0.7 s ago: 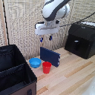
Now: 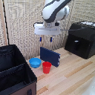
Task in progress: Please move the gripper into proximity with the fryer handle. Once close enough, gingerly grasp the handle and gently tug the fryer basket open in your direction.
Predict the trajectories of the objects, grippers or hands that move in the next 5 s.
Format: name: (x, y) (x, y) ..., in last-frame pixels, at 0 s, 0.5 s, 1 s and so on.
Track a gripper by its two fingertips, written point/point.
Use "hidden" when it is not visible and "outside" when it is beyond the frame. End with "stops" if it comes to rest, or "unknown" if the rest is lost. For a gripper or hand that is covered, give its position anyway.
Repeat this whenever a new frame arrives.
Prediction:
gripper: (51, 41)/(42, 41) (51, 41)/(42, 39) (53, 41)/(44, 41) (58, 41)/(50, 41) (64, 42)/(57, 41) (71, 43)/(64, 42) (76, 44)/(70, 42) (78, 46)/(72, 43) (79, 47)/(73, 44) (78, 47)/(73, 45) (78, 47)/(75, 46)

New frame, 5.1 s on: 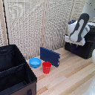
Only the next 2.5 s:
black air fryer basket: (80, 45) (80, 45) (79, 46) (76, 47) (73, 48) (71, 49)
gripper: (78, 47)/(75, 46) (77, 47)/(74, 46) (76, 47)/(73, 46) (72, 48)/(69, 47) (68, 49)/(65, 48) (65, 53)/(63, 52)

